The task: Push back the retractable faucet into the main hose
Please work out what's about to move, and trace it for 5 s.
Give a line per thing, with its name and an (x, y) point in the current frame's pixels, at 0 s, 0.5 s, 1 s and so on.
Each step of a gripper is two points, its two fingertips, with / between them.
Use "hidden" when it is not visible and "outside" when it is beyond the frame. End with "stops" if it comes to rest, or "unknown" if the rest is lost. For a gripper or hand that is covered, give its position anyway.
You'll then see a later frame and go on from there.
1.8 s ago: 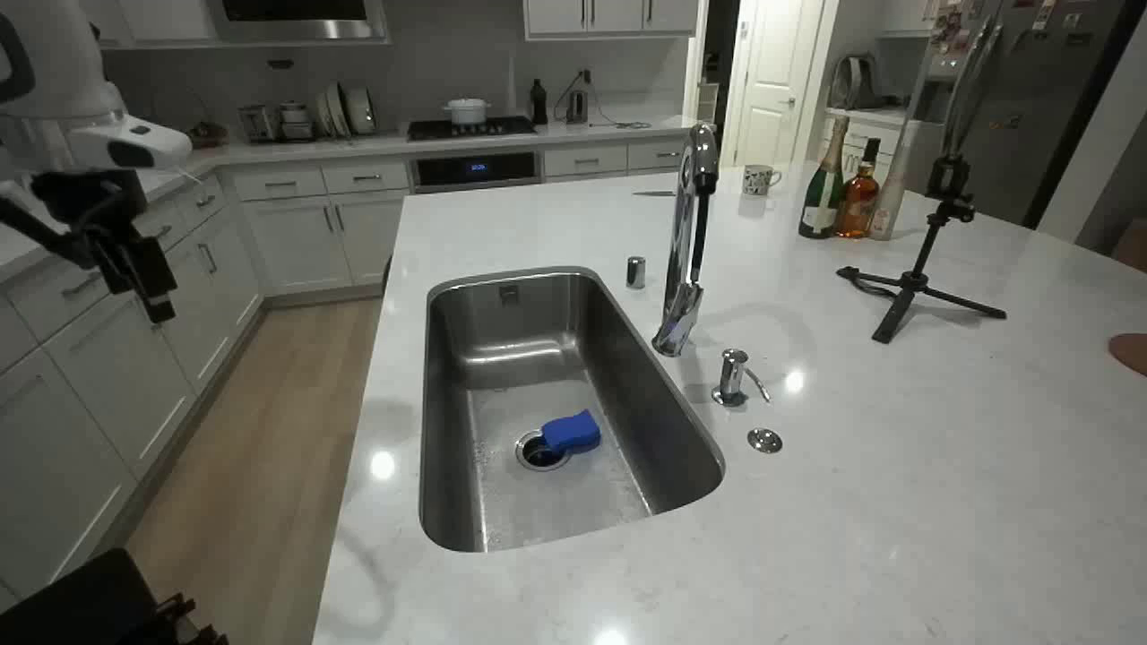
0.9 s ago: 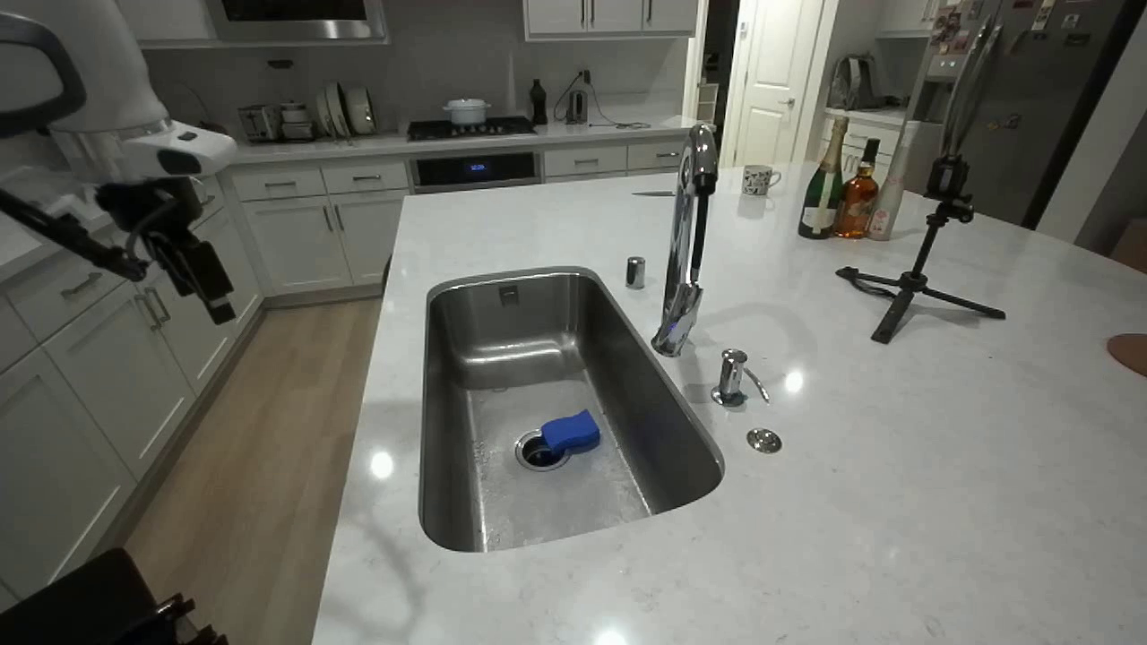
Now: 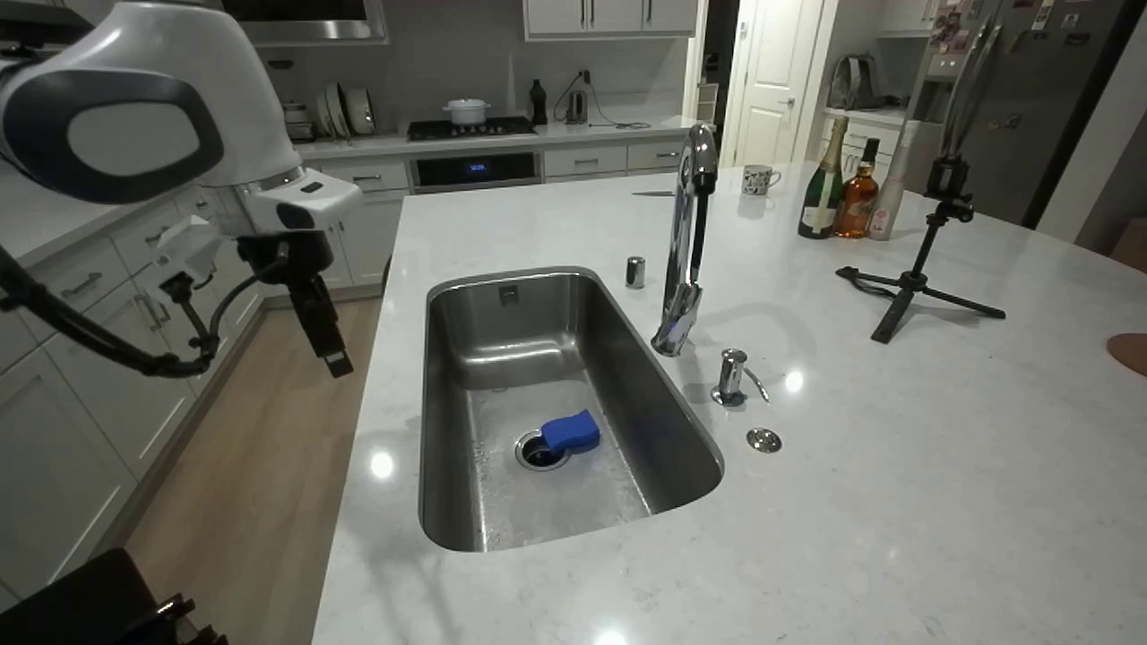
gripper: (346, 370)/(333, 335) (399, 410)/(383, 362) (499, 420)/(459, 380) (604, 414)/(553, 384) (639, 381)/(586, 357) (671, 366)/(615, 349) (678, 352)/(624, 340) (698, 344)/(642, 336) (700, 335)/(645, 325) (697, 344)/(656, 332) (691, 340)/(661, 332)

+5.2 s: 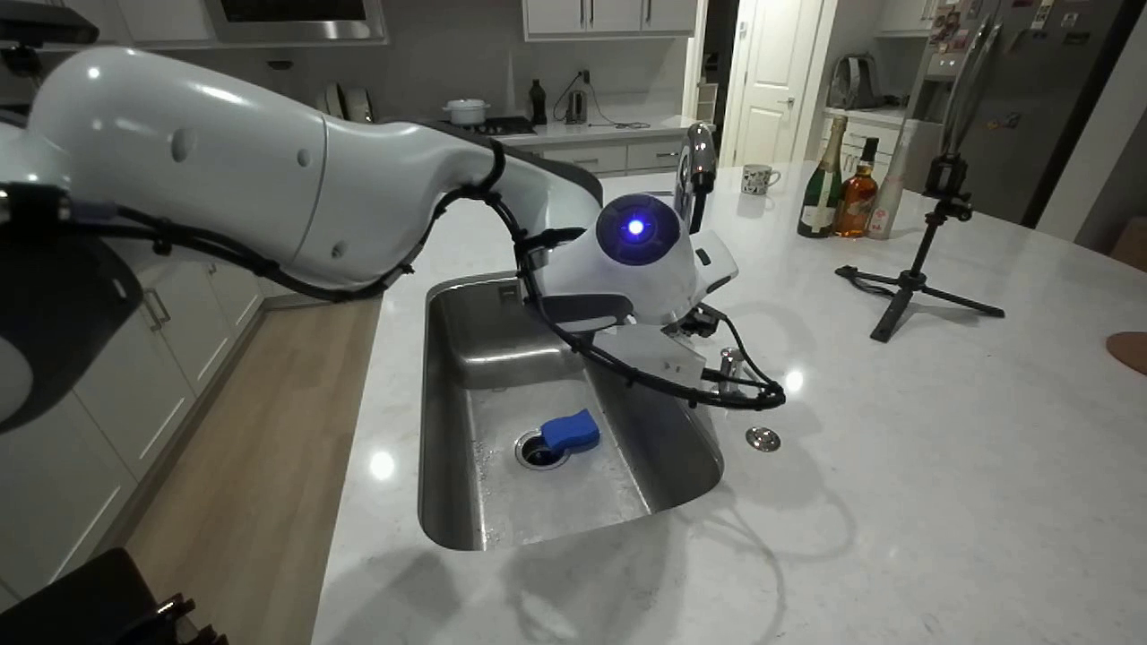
gripper: (690, 333)/(660, 325) (694, 312)/(663, 306) (697, 308)/(665, 302) (698, 294)/(665, 290) (705, 273)/(670, 270) (704, 267)/(662, 265) (706, 228)/(643, 228) (710, 209)/(648, 218) (722, 196)/(667, 220) (710, 204)/(654, 227) (715, 239)/(649, 245)

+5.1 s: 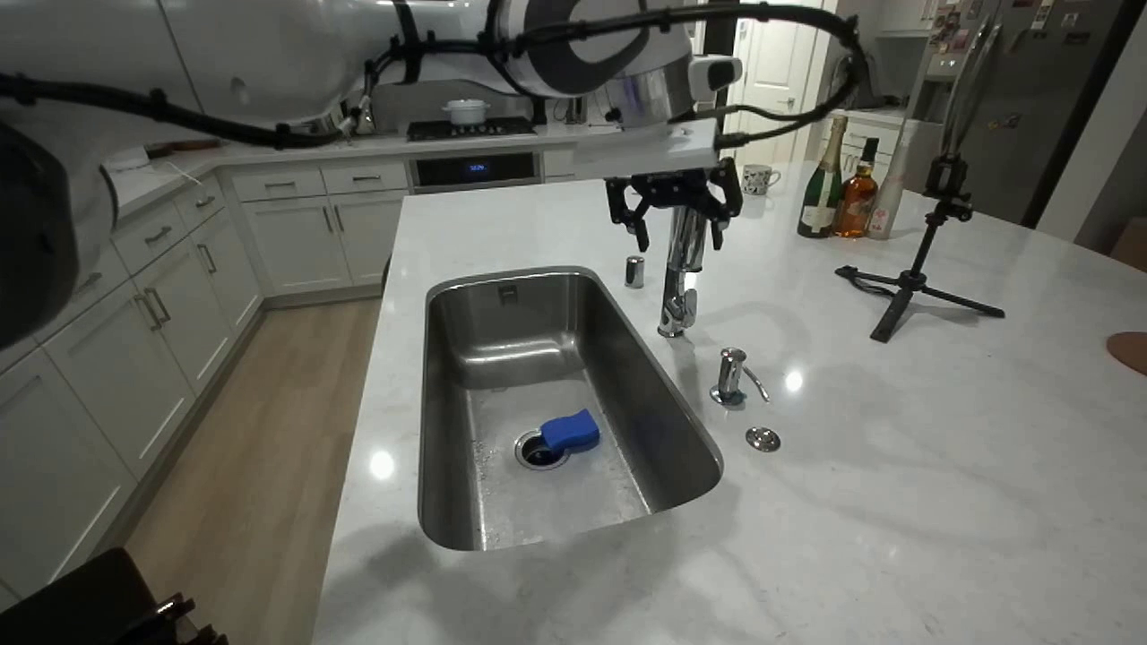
gripper: (717, 244)/(649, 248) (741, 280)/(670, 280) (704, 313)/(642, 307) (670, 284)/(612, 277) (680, 284)/(620, 276) (685, 280)/(624, 266) (685, 305)/(621, 290) (644, 320)/(580, 310) (552, 295)/(496, 290) (484, 279)/(439, 274) (488, 281)/(443, 275)

